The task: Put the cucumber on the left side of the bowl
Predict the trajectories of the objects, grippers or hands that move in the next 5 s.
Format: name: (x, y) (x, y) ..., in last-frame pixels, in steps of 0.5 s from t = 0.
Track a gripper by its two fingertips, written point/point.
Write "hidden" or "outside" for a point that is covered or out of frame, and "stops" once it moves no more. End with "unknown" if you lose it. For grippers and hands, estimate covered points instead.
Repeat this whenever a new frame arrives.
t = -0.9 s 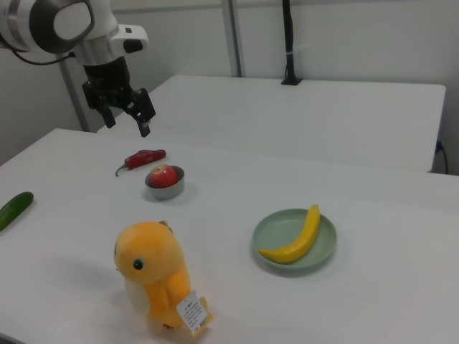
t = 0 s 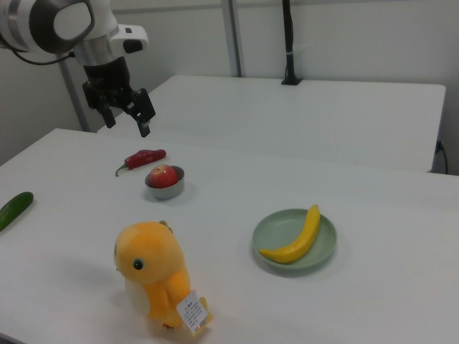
green cucumber: (13, 212) (13, 212) (13, 212) (13, 212) (13, 212) (13, 212) (13, 212) (15, 212) (16, 212) (18, 211) (25, 203)
gripper: (146, 135)/(115, 127) (146, 137)/(115, 129) (139, 147)/(106, 141) (69, 153)/(32, 150) (12, 157)/outside outside (1, 186)/outside (11, 197)/outside (19, 208)/outside (20, 214)/(4, 212) (22, 211)/(10, 209)

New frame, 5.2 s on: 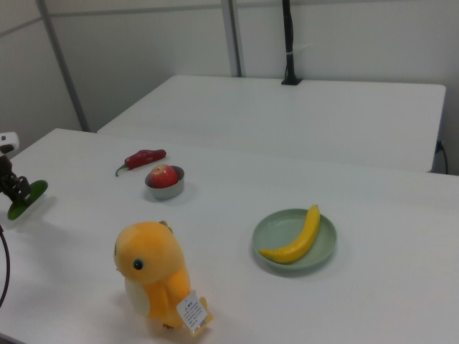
green cucumber: (28, 200) (72, 178) (110, 161) (124, 166) (127, 177) stops
gripper: (28, 204)/(16, 202) (66, 176)/(55, 173) (115, 163)/(103, 160) (127, 171)/(115, 168) (130, 182)/(118, 179) (130, 183)/(119, 179) (134, 185)/(113, 177) (129, 165)/(108, 155) (117, 139)/(97, 129) (86, 118)/(67, 107) (120, 123)/(95, 110)

